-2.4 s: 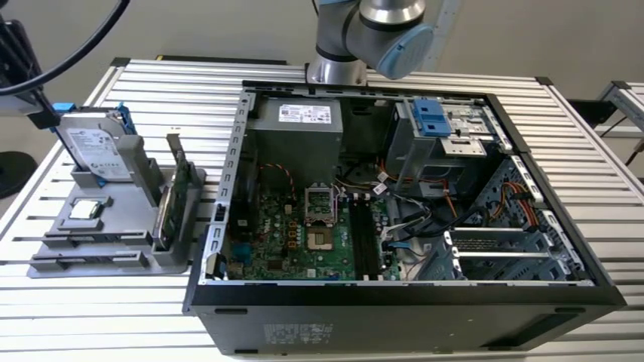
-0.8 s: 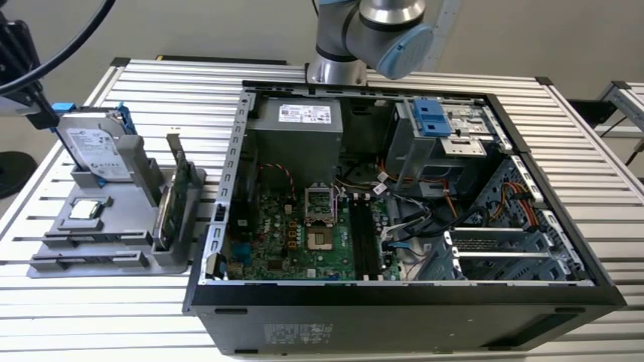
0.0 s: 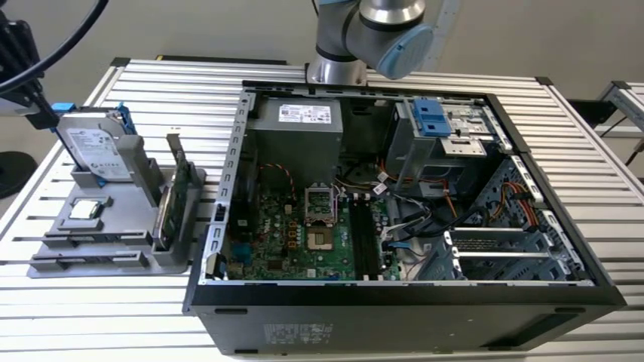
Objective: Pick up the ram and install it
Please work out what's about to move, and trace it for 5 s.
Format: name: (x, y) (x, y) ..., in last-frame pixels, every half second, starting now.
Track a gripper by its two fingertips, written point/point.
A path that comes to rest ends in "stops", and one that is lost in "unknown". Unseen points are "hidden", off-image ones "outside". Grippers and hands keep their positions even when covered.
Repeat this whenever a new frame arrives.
gripper: (49, 129)/(49, 129) (49, 129)/(49, 129) (49, 129)/(49, 129) (49, 129)/(49, 129) (30, 146)/(51, 97) (30, 146)/(51, 97) (30, 146)/(51, 97) (26, 146)/(49, 97) (18, 148)/(44, 98) stops

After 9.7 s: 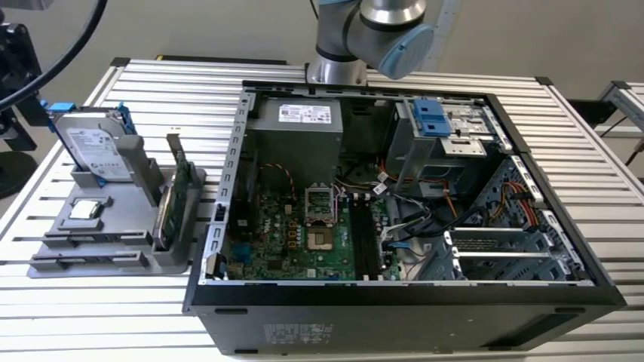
gripper: (11, 160)/(43, 108) (11, 161)/(43, 109) (12, 162)/(44, 110) (13, 165)/(44, 113) (14, 169)/(45, 116) (16, 173)/(47, 120) (16, 177)/(47, 123) (17, 178)/(47, 125) stops

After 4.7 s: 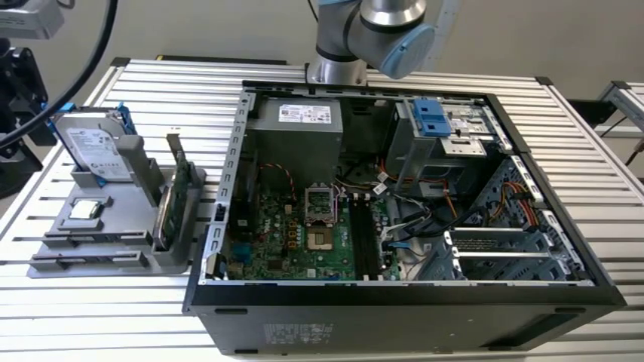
gripper: (19, 182)/(49, 128) (20, 183)/(49, 129) (21, 184)/(50, 130) (21, 185)/(51, 132) (22, 187)/(51, 133) (23, 188)/(52, 134) (24, 189)/(52, 135) stops

